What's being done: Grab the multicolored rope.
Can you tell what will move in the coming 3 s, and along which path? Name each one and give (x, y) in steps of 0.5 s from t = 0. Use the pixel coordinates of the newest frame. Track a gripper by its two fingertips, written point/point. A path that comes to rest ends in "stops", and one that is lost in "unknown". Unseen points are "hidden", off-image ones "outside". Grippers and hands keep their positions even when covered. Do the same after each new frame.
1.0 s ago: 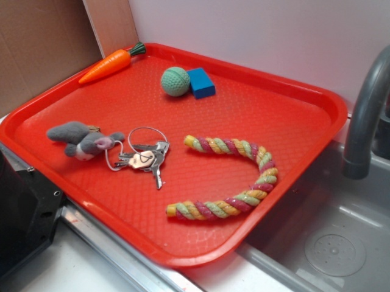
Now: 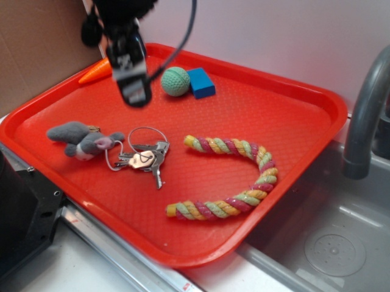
multicolored rope: (230, 180) (230, 180) (230, 180) (230, 180) (231, 181) (228, 177) (160, 119)
robot's right gripper: (145, 65)/(150, 96) (187, 134)/(178, 168) (204, 111)/(198, 139) (227, 138)/(213, 168) (234, 140)/(222, 167) (231, 143)/(226, 157) (124, 85)/(126, 96)

